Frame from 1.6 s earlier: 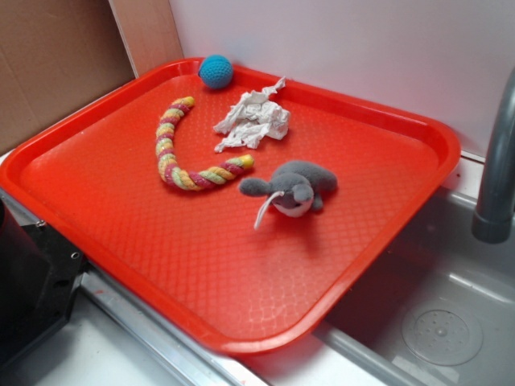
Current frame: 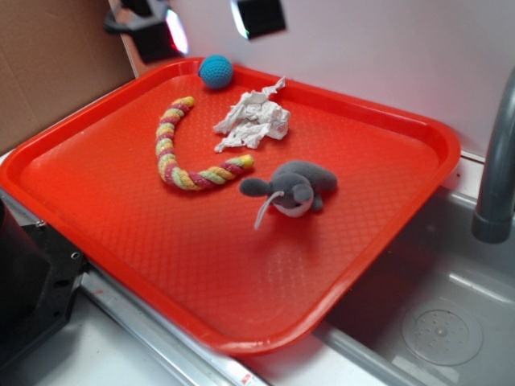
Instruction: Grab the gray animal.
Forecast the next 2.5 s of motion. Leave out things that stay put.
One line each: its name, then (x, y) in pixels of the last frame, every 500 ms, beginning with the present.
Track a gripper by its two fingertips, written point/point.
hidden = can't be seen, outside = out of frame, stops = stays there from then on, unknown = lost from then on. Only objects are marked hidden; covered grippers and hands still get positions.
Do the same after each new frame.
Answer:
gray plush animal: (293, 187) (293, 187) (286, 184) (270, 174) (254, 165) (143, 48)
robot's right gripper: (183, 62)/(262, 39) (242, 137)/(316, 123) (257, 186)/(326, 177) (269, 208)/(335, 201) (253, 172)/(299, 169) (168, 48)/(205, 51)

